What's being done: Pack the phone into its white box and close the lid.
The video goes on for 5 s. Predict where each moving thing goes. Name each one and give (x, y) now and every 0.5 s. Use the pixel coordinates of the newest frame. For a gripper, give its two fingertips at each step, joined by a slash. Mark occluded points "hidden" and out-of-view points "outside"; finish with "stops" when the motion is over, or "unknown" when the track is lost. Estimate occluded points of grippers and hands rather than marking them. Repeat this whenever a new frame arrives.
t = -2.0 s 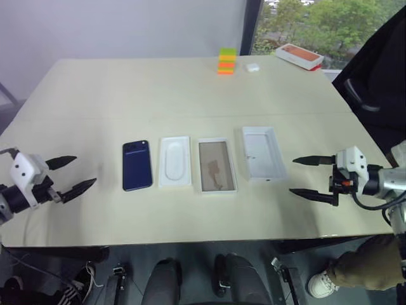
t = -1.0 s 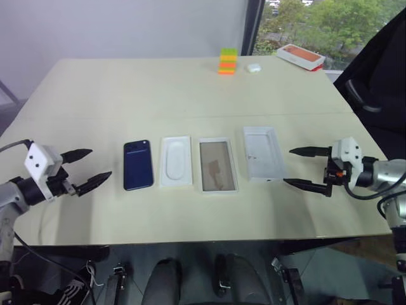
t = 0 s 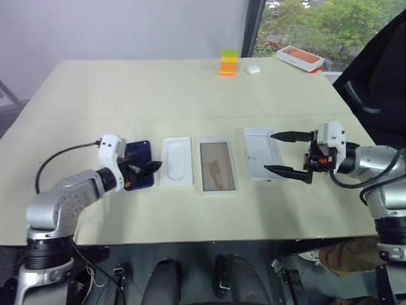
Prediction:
white insert tray: (176, 161) (176, 161) (178, 161) (181, 161) (185, 163) (175, 158) (172, 149) (177, 148) (185, 143) (194, 148) (200, 160)
white box base with brown interior: (218, 166) (218, 166) (218, 166) (218, 166) (218, 166) (218, 166) (218, 166) (215, 166) (202, 168) stops
left gripper: (138, 158)/(162, 163) (162, 164)/(176, 159) (169, 166)/(184, 160) (171, 167)/(180, 164) (173, 168)/(176, 166) (164, 163)/(166, 161) (160, 154)/(163, 152) (165, 153)/(168, 152) (173, 149)/(176, 147) (182, 153)/(185, 152) (188, 164)/(191, 162)
right gripper: (270, 136)/(264, 166) (265, 140)/(259, 172) (263, 140)/(258, 170) (263, 139)/(258, 170) (263, 139)/(257, 169) (250, 146)/(246, 177) (215, 171)/(213, 199) (211, 189)/(211, 201) (199, 194)/(197, 198) (207, 174)/(204, 193) (233, 160)/(230, 179)

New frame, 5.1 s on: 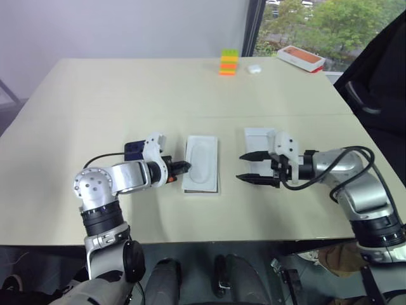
dark blue phone: (138, 165) (138, 165) (138, 165) (138, 165) (138, 165) (138, 165) (138, 165) (138, 165) (141, 165) (149, 165) (150, 164)
left gripper: (188, 166)/(192, 165) (189, 165)/(194, 162) (192, 161)/(200, 158) (165, 156)/(177, 161) (144, 152)/(158, 164) (139, 152)/(154, 162) (123, 155)/(131, 155) (121, 160)/(125, 156) (128, 164)/(133, 158) (137, 166)/(144, 161) (144, 167)/(152, 164)
right gripper: (239, 158)/(236, 176) (237, 154)/(233, 173) (233, 152)/(229, 170) (215, 152)/(213, 161) (200, 156)/(200, 158) (195, 156)/(195, 158) (176, 143)/(176, 145) (162, 152)/(162, 155) (156, 166)/(156, 169) (160, 169)/(160, 172) (162, 170)/(162, 172)

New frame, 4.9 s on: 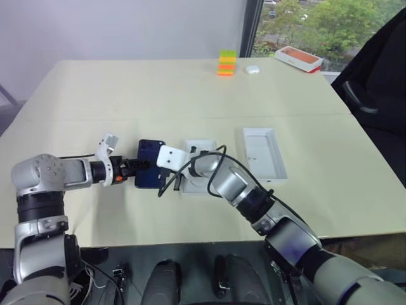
dark blue phone: (150, 164) (154, 163) (155, 166) (155, 165) (186, 153) (202, 162) (205, 165) stops
left gripper: (143, 167)/(152, 163) (148, 168)/(152, 166) (150, 171)/(153, 168) (150, 171)/(154, 168) (179, 160)/(182, 157) (193, 165)/(198, 162) (191, 170)/(202, 162) (189, 171)/(201, 166) (160, 148)/(173, 155) (152, 137)/(163, 150) (158, 141)/(169, 153)
right gripper: (161, 170)/(161, 172) (165, 170)/(165, 173) (169, 165)/(167, 170) (190, 149)/(181, 168) (221, 152)/(215, 179) (231, 153)/(225, 180) (231, 150)/(224, 177) (229, 150)/(221, 177) (232, 143)/(223, 168) (252, 137)/(237, 152) (258, 146)/(237, 152)

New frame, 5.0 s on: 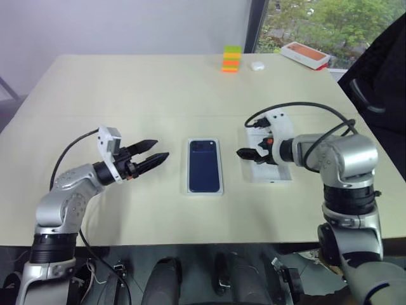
white box lid with phone picture: (269, 154) (266, 154) (264, 154) (257, 149) (249, 144) (232, 131) (187, 113) (173, 141) (174, 156) (176, 158) (186, 159)
left gripper: (158, 141)/(169, 153) (159, 141)/(171, 152) (159, 146)/(171, 156) (159, 146)/(172, 156) (160, 146)/(172, 156) (156, 145)/(168, 154) (142, 141)/(154, 151) (134, 140)/(147, 149) (141, 142)/(154, 152) (163, 149)/(165, 151) (179, 154)/(181, 155)
right gripper: (258, 146)/(237, 152) (253, 145)/(233, 150) (251, 152)/(235, 158) (242, 150)/(230, 154) (232, 147)/(226, 149) (218, 136)/(216, 135) (184, 115)/(181, 112) (169, 139)/(166, 137) (172, 151)/(169, 149) (178, 155)/(172, 151) (212, 146)/(207, 142)

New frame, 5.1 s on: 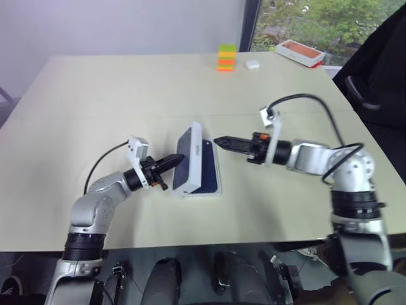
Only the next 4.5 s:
white box lid with phone picture: (188, 159) (197, 164) (197, 164) (200, 164) (204, 164) stops
left gripper: (183, 154)/(185, 156) (193, 156)/(195, 158) (163, 160)/(165, 162) (180, 171)/(181, 173) (184, 169)/(185, 172) (186, 161)/(188, 163) (189, 136)/(191, 138) (194, 159)/(196, 161) (188, 169)/(189, 172) (178, 159)/(180, 162)
right gripper: (219, 144)/(214, 140) (226, 142)/(218, 155) (221, 150)/(221, 152) (220, 158)/(220, 159) (223, 161)/(223, 163) (226, 157)/(225, 159) (227, 137)/(226, 139) (216, 159)/(216, 161) (223, 169)/(223, 171) (227, 160)/(227, 162)

